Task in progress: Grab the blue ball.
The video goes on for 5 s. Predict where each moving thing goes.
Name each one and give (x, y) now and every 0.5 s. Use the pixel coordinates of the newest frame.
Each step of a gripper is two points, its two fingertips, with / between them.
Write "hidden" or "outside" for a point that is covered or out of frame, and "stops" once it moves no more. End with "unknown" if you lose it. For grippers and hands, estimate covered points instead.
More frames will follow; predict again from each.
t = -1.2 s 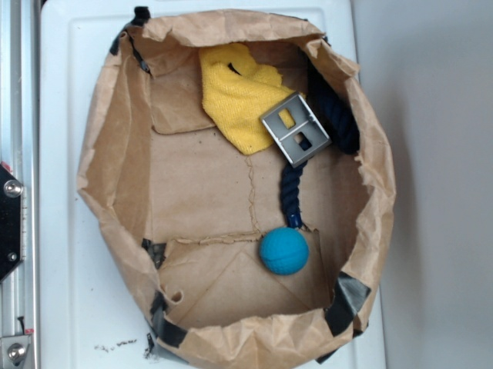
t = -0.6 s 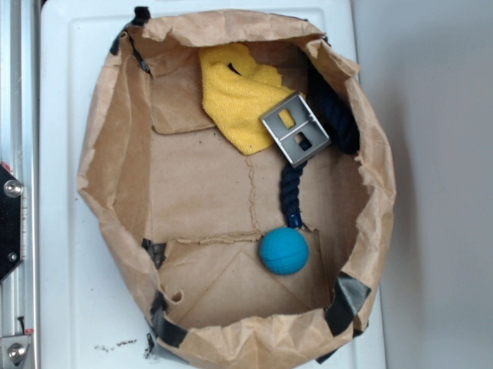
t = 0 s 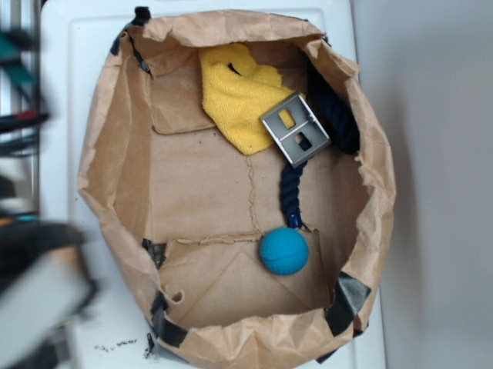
black robot gripper: outside (152, 212)/(209, 186) (217, 195)/(274, 174) (235, 193)/(292, 171) (223, 200)/(279, 175) (196, 213)/(253, 184) (203, 249)/(259, 214) (218, 264)/(271, 223) (243, 265)/(291, 222) (261, 264)/(306, 227) (266, 259)/(303, 230)

